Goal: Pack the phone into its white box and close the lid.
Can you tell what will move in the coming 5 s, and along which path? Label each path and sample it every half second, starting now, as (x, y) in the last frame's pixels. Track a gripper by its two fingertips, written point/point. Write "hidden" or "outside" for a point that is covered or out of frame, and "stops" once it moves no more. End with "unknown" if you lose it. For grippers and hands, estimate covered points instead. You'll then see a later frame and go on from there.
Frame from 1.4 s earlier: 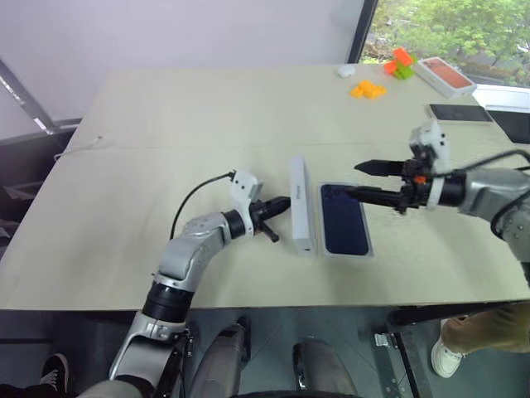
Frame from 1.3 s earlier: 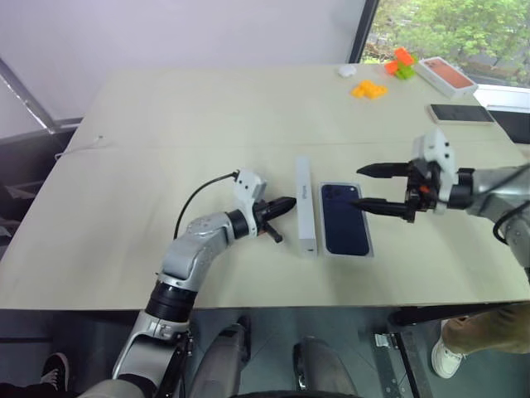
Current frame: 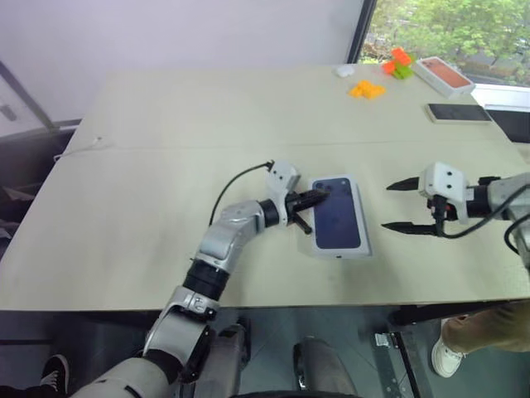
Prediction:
white box lid with blue phone picture: (338, 216) (338, 216) (340, 216) (345, 216) (349, 216) (353, 216) (353, 216) (354, 216) (357, 218) stops
white box base holding blue phone: (344, 219) (344, 221) (344, 221) (348, 221) (351, 221) (353, 221) (353, 221) (354, 221) stops
left gripper: (330, 192)/(330, 195) (299, 198)/(299, 200) (300, 212)/(300, 215) (311, 214)/(311, 217) (322, 216)/(322, 218) (326, 211)/(326, 213) (326, 211)/(326, 213) (324, 199)/(324, 202) (342, 201)/(342, 204) (339, 213)/(339, 215) (329, 209)/(329, 211)
right gripper: (381, 225)/(386, 188) (372, 206)/(374, 195) (369, 206)/(369, 203) (370, 209)/(370, 206) (373, 211)/(373, 208) (375, 212)/(375, 209) (375, 213)/(375, 210) (382, 201)/(383, 199) (368, 216)/(369, 214) (361, 225)/(362, 223) (358, 203)/(361, 200)

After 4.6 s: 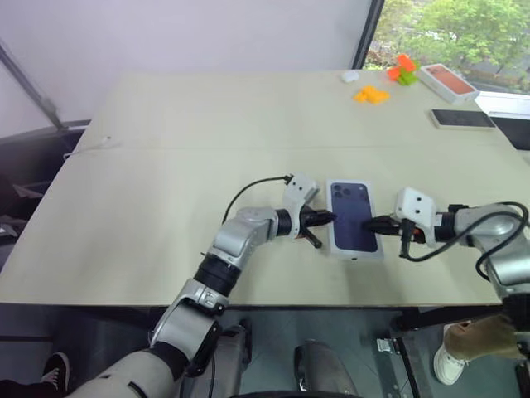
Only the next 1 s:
left gripper: (336, 215)/(336, 217) (327, 207)/(327, 210) (287, 168)/(286, 171)
right gripper: (361, 226)/(362, 223) (358, 197)/(360, 194) (340, 183)/(343, 177)

